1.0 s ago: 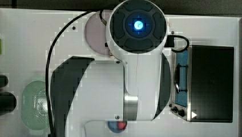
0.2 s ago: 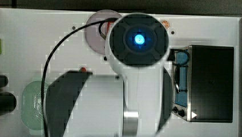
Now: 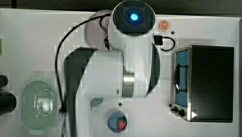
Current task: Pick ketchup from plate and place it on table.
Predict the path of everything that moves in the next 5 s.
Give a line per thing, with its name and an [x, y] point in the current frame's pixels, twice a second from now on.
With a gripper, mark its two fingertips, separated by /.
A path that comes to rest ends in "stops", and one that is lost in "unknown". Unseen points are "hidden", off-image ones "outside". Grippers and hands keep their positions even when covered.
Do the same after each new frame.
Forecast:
gripper: [132, 64]/[114, 49] [129, 61]/[113, 54] [125, 53]/[109, 49] [122, 43]/[106, 40] [123, 41]/[108, 38] [123, 39]/[109, 37] [120, 36]/[110, 35] [124, 39]/[112, 37] [136, 36]/[121, 31] [150, 66]/[136, 60] [140, 82]/[128, 77]

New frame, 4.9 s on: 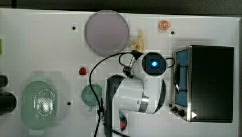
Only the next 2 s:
gripper: [142, 79]/[130, 74] [136, 85]/[125, 80] [137, 82]/[122, 76] [143, 71]/[126, 60] [146, 65]/[125, 45]

